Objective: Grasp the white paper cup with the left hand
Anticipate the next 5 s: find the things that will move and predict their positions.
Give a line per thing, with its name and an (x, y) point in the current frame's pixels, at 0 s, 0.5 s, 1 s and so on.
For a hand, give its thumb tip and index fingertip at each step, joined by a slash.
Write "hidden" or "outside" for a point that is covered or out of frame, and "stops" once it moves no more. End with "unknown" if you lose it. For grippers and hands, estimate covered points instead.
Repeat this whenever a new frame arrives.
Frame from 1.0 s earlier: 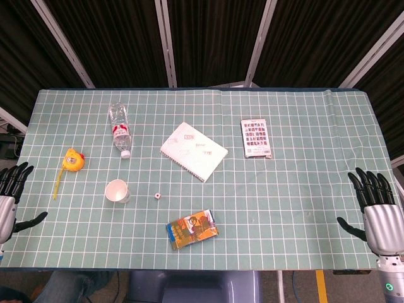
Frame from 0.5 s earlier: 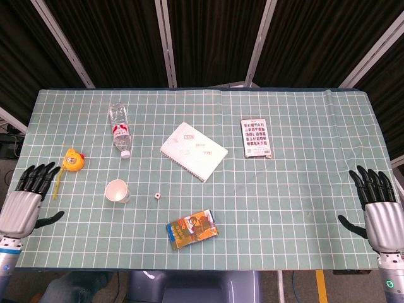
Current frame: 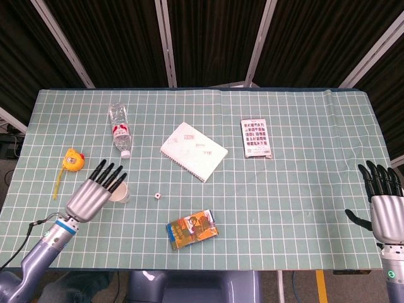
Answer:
white paper cup: (117, 191) (117, 191) (117, 191) (126, 195) (122, 187) (121, 188) (120, 189) (119, 192) (128, 189) (145, 187) (158, 187)
left robot hand: (112, 199)/(126, 174) (129, 200)/(150, 182) (123, 200)/(134, 186) (127, 203)/(127, 189) (124, 202)/(131, 163) (118, 201)/(135, 171) (126, 201)/(143, 181) (128, 201)/(139, 187) (137, 198)/(138, 179) (151, 192)/(149, 173) (162, 191)/(160, 171)

